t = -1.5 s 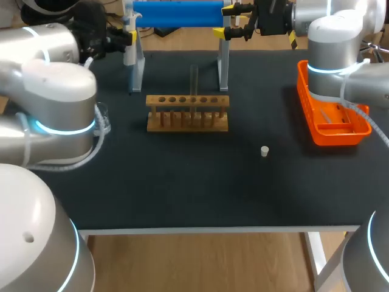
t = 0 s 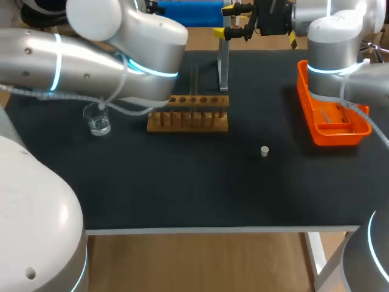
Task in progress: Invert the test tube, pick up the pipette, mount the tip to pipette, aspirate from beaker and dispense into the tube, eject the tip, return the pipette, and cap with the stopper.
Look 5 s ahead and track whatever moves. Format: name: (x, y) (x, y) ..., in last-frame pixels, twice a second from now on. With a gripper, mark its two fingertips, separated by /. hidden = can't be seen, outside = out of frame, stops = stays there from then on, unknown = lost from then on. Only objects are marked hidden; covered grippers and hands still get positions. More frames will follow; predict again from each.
robot's left gripper: (143, 4)/(151, 5) (145, 5)/(153, 6) (147, 9)/(154, 10) (146, 15)/(154, 16) (144, 15)/(160, 17) (143, 8)/(172, 12) (152, 8)/(181, 19) (154, 31)/(178, 49) (160, 45)/(175, 65) (170, 50)/(178, 71) (180, 56)/(185, 75)

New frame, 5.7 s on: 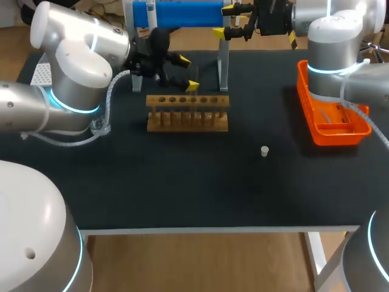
robot's left gripper: (190, 65)/(198, 84) (193, 66)/(199, 85) (198, 68)/(203, 86) stops
robot's right gripper: (212, 31)/(219, 13) (212, 31)/(219, 13) (212, 31)/(219, 13) (212, 31)/(219, 13) (212, 31)/(219, 13) (212, 31)/(219, 13) (212, 31)/(219, 13) (240, 53)/(248, 34) (274, 104)/(282, 85) (280, 108)/(289, 88) (278, 129)/(287, 109)

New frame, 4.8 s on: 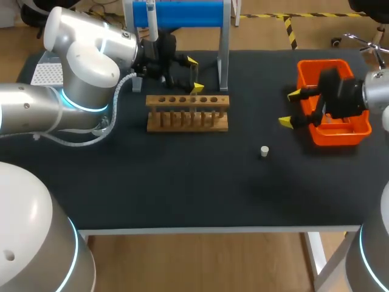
robot's right gripper: (278, 121)/(286, 100) (272, 136)/(283, 117) (266, 153)/(278, 134) (264, 157)/(274, 141) (261, 159)/(272, 144) (258, 158)/(269, 145) (257, 157)/(267, 145) stops

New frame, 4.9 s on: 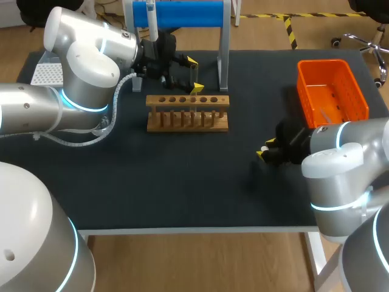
small white stopper: (264, 151) (264, 151) (264, 151) (264, 151) (264, 151) (265, 142) (266, 128) (267, 113) (277, 103) (284, 93) (275, 83)
robot's right gripper: (257, 154)/(264, 146) (257, 154)/(264, 147) (258, 153)/(264, 147) (259, 153)/(264, 149) (260, 153)/(264, 149) (260, 153)/(264, 149) (258, 144)/(261, 141) (261, 116)/(263, 113) (275, 107)/(275, 103) (285, 94)/(284, 89) (269, 84)/(269, 80)

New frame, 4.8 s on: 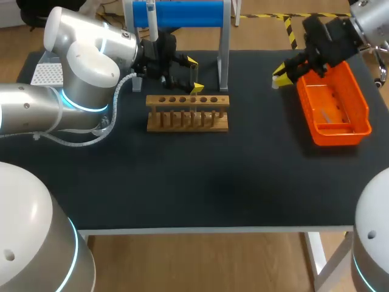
small white stopper: (275, 82) (273, 83) (265, 79) (233, 68) (215, 64) (207, 63) stops
robot's left gripper: (198, 67)/(203, 87) (198, 67)/(203, 87) (198, 67)/(203, 87) (198, 67)/(203, 87) (198, 67)/(203, 87) (198, 67)/(203, 87) (198, 67)/(203, 87) (202, 70)/(207, 90) (204, 73)/(209, 92) (202, 73)/(206, 92) (201, 73)/(205, 93)
robot's right gripper: (274, 84)/(273, 80) (270, 85)/(269, 81) (266, 81)/(266, 77) (229, 69)/(229, 65) (210, 65)/(211, 61) (204, 65)/(205, 61) stops

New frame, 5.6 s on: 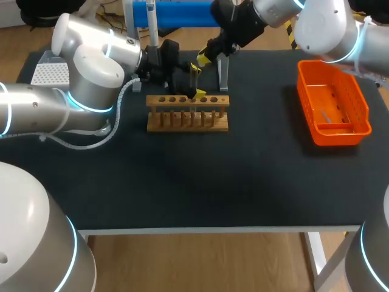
small white stopper: (201, 61) (198, 61) (194, 61) (194, 63) (193, 59) (193, 62) (194, 65) stops
robot's right gripper: (197, 62)/(198, 58) (194, 62)/(195, 58) (191, 62)/(193, 59) (191, 64)/(192, 61) (190, 59)/(191, 56) (190, 62)/(191, 59) (191, 66)/(192, 63) (191, 69)/(192, 66) (190, 70)/(193, 62) (191, 68)/(194, 50) (196, 70)/(194, 51)

